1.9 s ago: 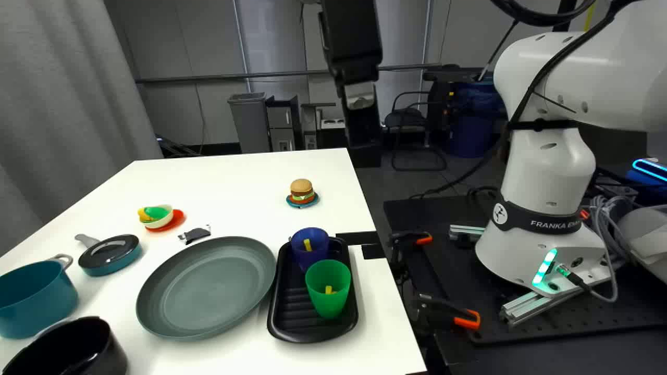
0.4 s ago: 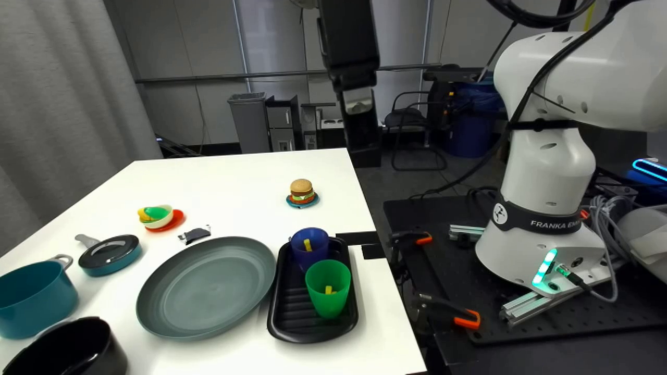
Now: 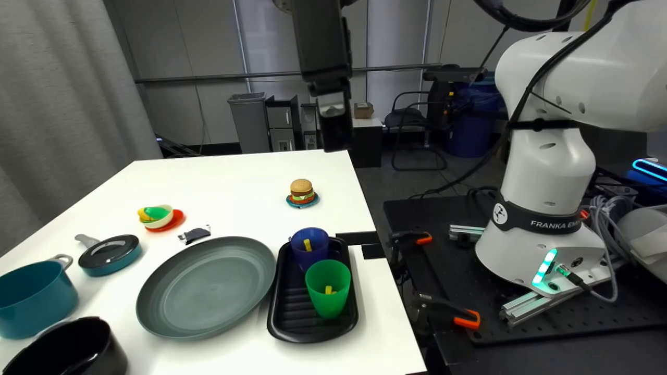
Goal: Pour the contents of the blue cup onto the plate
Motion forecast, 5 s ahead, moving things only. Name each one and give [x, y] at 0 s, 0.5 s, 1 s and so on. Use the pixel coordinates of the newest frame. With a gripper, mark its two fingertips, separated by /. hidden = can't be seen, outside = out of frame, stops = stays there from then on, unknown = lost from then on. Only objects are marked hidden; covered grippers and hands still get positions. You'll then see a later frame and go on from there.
gripper: [342, 138]/[339, 149] [295, 131]/[263, 136] [286, 125]/[247, 130] [304, 129]/[265, 137] [311, 131]/[270, 134] [307, 139]/[257, 133] [300, 146]/[244, 136] [296, 146]/[239, 134] [295, 148]/[237, 135] [296, 148]/[240, 132] [307, 152]/[255, 138]

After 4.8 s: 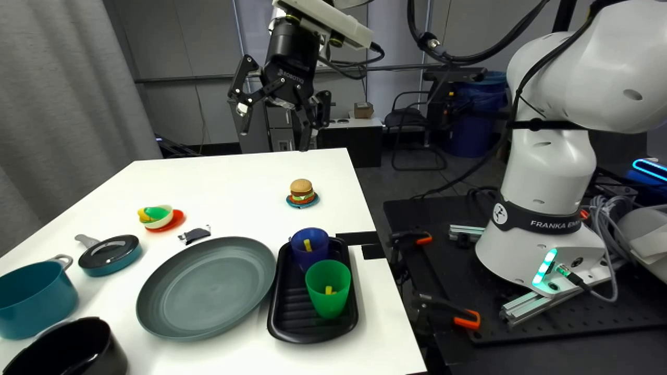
gripper: [303, 151]/[249, 136] [312, 155]/[261, 142] [309, 159]/[260, 145] [306, 158]/[258, 143] [307, 164]/[260, 151] [317, 178]/[272, 170] [337, 193]/[294, 192] [335, 198]/[294, 200] [325, 199]/[285, 200] [322, 207]/[283, 209] [324, 216]/[285, 218]

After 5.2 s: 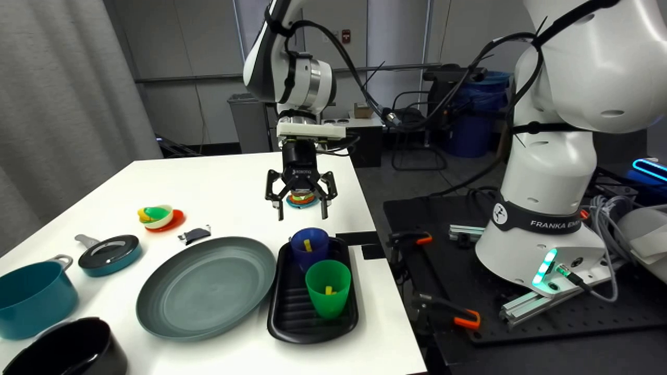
blue cup: [311, 249] [311, 249] [311, 249] [311, 249] [311, 249] [311, 249] [311, 249] [310, 250] [308, 250] [306, 246] [294, 235]
yellow toy fry: [308, 248] [308, 248] [308, 248] [308, 248] [308, 248] [308, 248] [308, 248] [308, 249] [306, 250] [303, 246] [291, 234]
gripper: [326, 218]/[286, 220] [328, 221]/[289, 225] [330, 225]/[291, 228] [332, 228]/[293, 233] [333, 233]/[293, 238] [333, 235]/[293, 242] [333, 237]/[294, 244] [331, 240]/[295, 247] [328, 242]/[296, 248] [325, 238]/[293, 243] [317, 227]/[284, 230]

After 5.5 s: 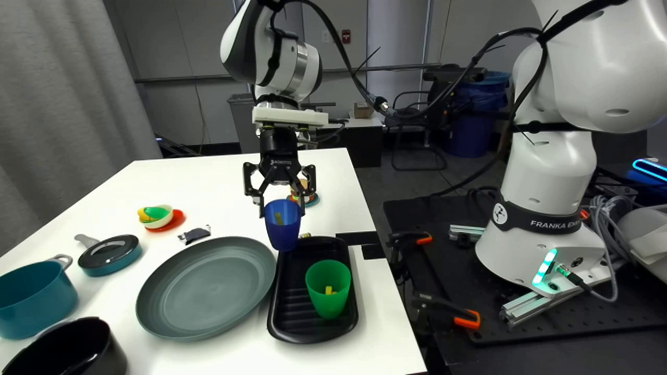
blue cup: [282, 224] [261, 215] [243, 207] [241, 205] [241, 203] [246, 201] [246, 196] [235, 203] [225, 210] [223, 206] [217, 210]
yellow toy fry: [279, 222] [259, 212] [242, 204] [240, 202] [240, 202] [246, 202] [247, 197] [236, 204] [228, 212] [227, 207] [221, 210]
yellow toy fry: hidden hidden hidden hidden [242, 208] [248, 207] [250, 202] [240, 208] [228, 217] [226, 212] [219, 215]
yellow toy fry: hidden hidden hidden hidden hidden [250, 209] [252, 204] [242, 211] [233, 218] [232, 214] [226, 217]
gripper: [303, 216]/[267, 218] [282, 207]/[244, 210] [266, 200]/[227, 202] [256, 197]/[218, 201] [261, 195]/[225, 203] [263, 194]/[230, 206] [266, 186]/[236, 201] [251, 192]/[221, 209] [237, 205]/[206, 224] [239, 192]/[210, 210] [231, 203]/[201, 223]

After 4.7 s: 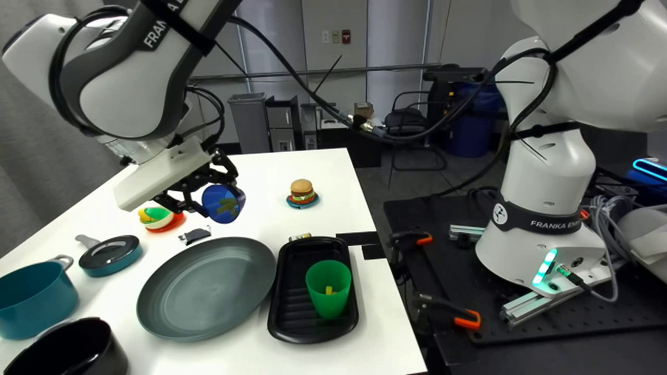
blue cup: [223, 203] [213, 216] [210, 206] [211, 193] [212, 178] [210, 171] [208, 176] [205, 211] [192, 245] [166, 258] [211, 194]
yellow toy fry: [227, 203] [216, 216] [214, 205] [213, 194] [238, 272] [243, 285] stops
yellow toy fry: [225, 208] [214, 221] [212, 212] [212, 202] [215, 238] [212, 258] [208, 271] stops
yellow toy fry: [232, 210] [221, 223] [218, 214] [218, 200] [219, 188] [208, 263] [202, 324] [212, 311] [218, 303] stops
gripper: [237, 193]/[208, 211] [226, 210]/[195, 229] [223, 197]/[194, 215] [223, 185]/[195, 202] [224, 173]/[196, 189] [220, 163]/[194, 179] [220, 168]/[193, 185] [225, 201]/[196, 218] [205, 238]/[170, 251] [179, 252]/[138, 259] [226, 192]/[193, 193]

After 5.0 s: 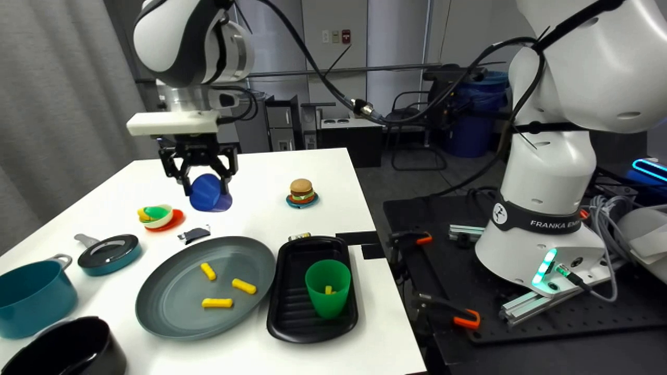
blue cup: [211, 194] [223, 189] [228, 200] [235, 203] [242, 207] [249, 212] [256, 217] [259, 221] stops
gripper: [226, 192]/[193, 193] [241, 187]/[208, 186] [247, 198]/[213, 197] [254, 199]/[222, 197] [261, 204]/[230, 201] [266, 209]/[236, 206] [273, 214]/[244, 211] [275, 216]/[246, 214] [280, 215]/[243, 211] stops

